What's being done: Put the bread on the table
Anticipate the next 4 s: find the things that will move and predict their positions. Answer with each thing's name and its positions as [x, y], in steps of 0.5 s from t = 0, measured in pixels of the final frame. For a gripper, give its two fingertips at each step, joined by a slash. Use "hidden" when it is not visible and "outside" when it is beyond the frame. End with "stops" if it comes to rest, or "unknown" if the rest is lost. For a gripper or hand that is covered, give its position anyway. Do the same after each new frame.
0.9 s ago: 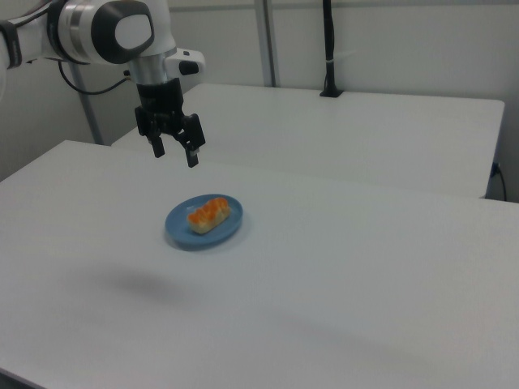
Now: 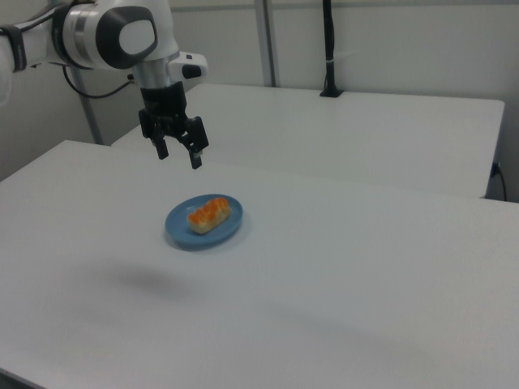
golden bread roll: [208, 215] [208, 215] [208, 215] [217, 216] [257, 224] [297, 232] [311, 242] [315, 247] [315, 247]
gripper: [198, 167]/[168, 158] [210, 179]/[183, 169] [215, 209]/[192, 199] [217, 221]/[200, 214] [242, 209]/[231, 208] [307, 231]/[291, 230] [326, 240]/[294, 237] [282, 187]/[250, 182] [198, 159]/[164, 153]

